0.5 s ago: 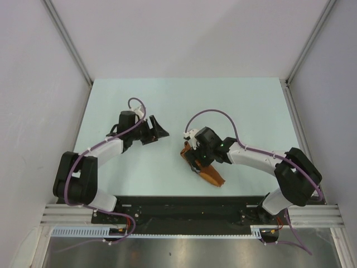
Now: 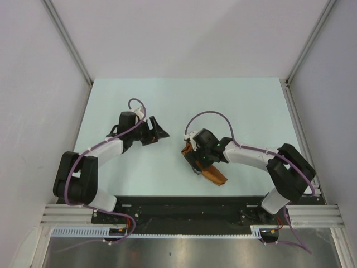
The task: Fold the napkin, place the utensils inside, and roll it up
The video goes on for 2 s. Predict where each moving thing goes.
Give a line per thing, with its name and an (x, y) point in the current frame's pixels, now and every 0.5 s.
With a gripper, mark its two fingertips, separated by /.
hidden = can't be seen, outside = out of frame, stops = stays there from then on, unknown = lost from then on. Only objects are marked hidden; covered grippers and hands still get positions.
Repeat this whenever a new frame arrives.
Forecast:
rolled orange napkin: (205, 166) (206, 165) (215, 151) (223, 142) (230, 136)
robot's left gripper: (158, 140)/(168, 135) (158, 140)/(168, 136) (155, 127)/(164, 123) (152, 127)/(161, 122) (141, 126)/(151, 120)
robot's right gripper: (194, 171)/(206, 161) (198, 167)/(206, 161) (209, 153)/(215, 152) (224, 133)/(229, 133) (222, 127)/(236, 128)

